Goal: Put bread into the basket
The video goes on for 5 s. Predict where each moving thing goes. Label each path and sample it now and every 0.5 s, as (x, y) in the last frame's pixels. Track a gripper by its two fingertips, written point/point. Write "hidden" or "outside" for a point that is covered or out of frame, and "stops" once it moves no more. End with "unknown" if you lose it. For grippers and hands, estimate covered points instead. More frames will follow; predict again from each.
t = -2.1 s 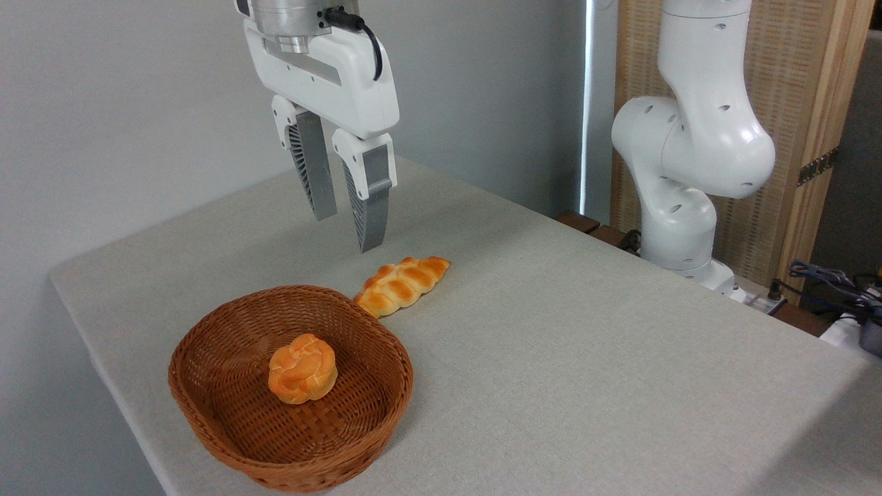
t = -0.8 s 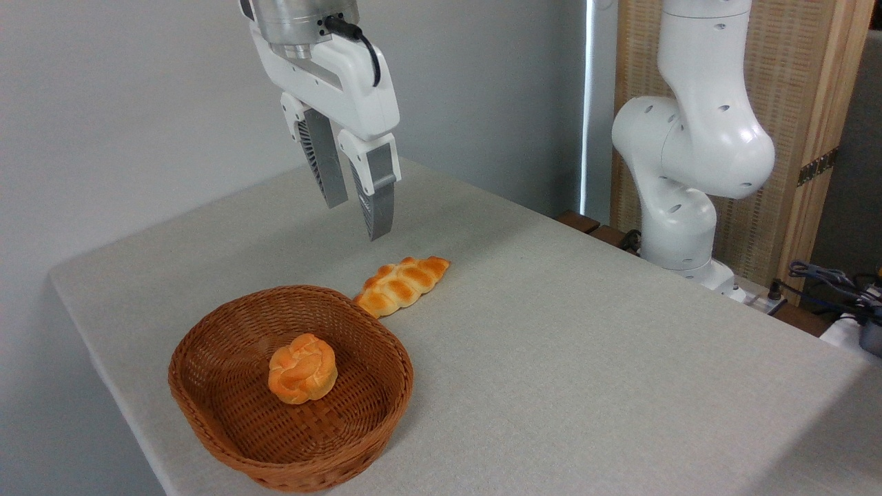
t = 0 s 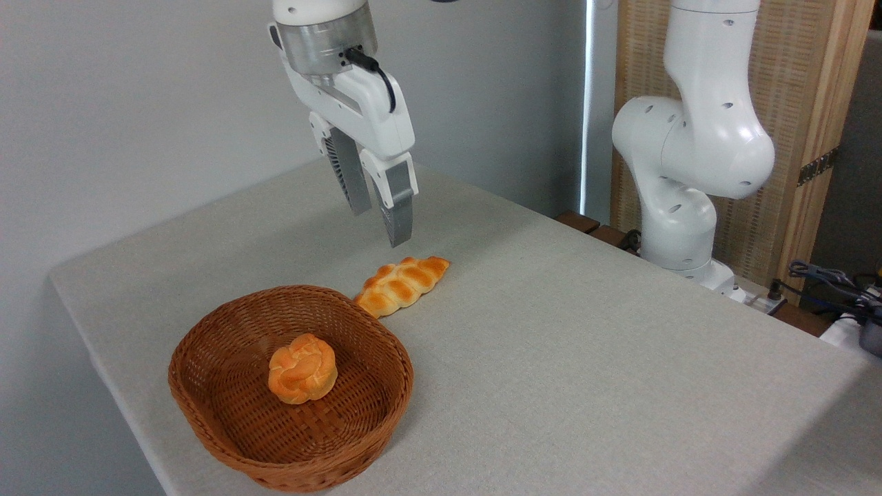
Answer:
robot gripper: (362, 211)/(401, 244) (368, 225)/(403, 257) (370, 235)/(403, 266) (368, 243)/(401, 271) (372, 253)/(404, 279) (376, 261)/(407, 287) (377, 271)/(407, 297) (378, 276)/(405, 299) (379, 277)/(402, 297) (378, 275)/(399, 294) (384, 268)/(405, 286)

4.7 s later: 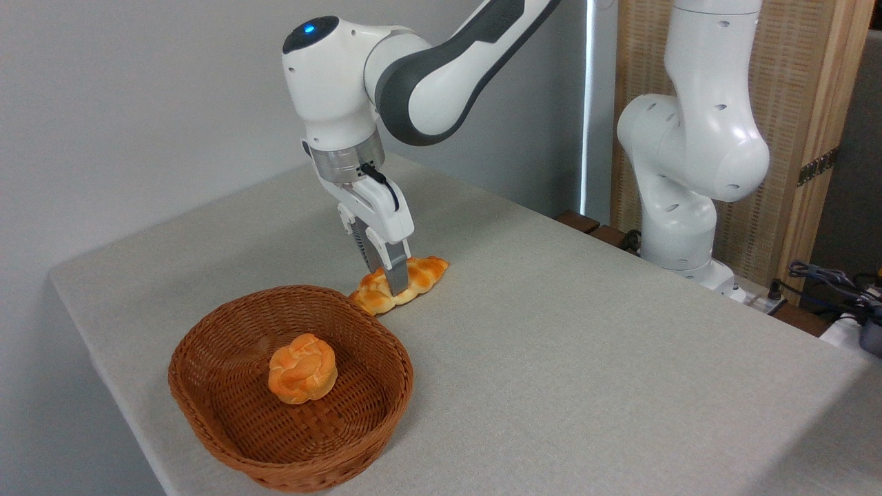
long braided bread: (398, 284) (405, 277) (389, 270) (372, 264) (356, 258) (326, 281) (296, 304) (278, 318) (262, 344) (243, 342) (240, 340)
robot gripper: (378, 274)/(398, 292) (389, 263)/(409, 282) (372, 256)/(393, 276) (356, 248)/(376, 269) (339, 241)/(360, 262) (312, 264)/(332, 286) (285, 287)/(305, 311) (269, 300)/(288, 326) (263, 294)/(289, 330) (265, 285)/(300, 325) (278, 262)/(319, 300)

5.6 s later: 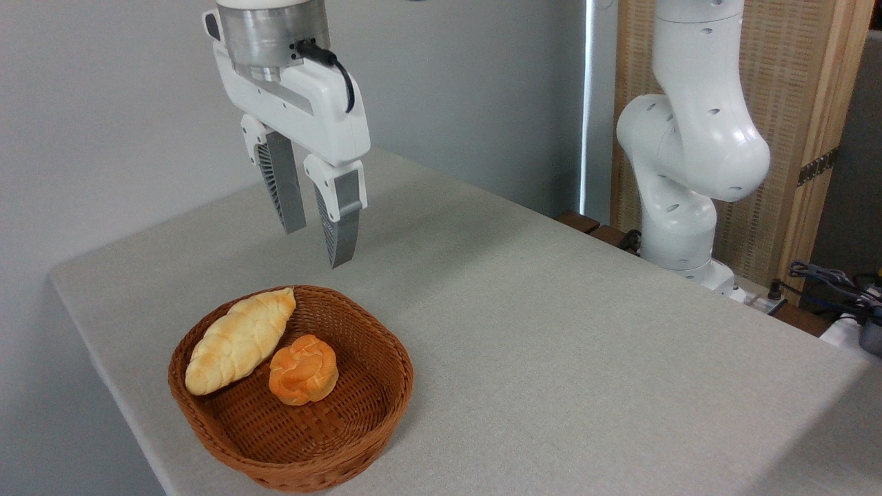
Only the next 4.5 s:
robot gripper: (295, 230)/(342, 263) (298, 229)/(345, 265) (298, 229)/(345, 265) (298, 229)/(345, 265) (303, 236)/(353, 271) (302, 234)/(351, 270) (302, 234)/(351, 270) (304, 238)/(355, 273) (307, 242)/(358, 275) (309, 244)/(360, 277)

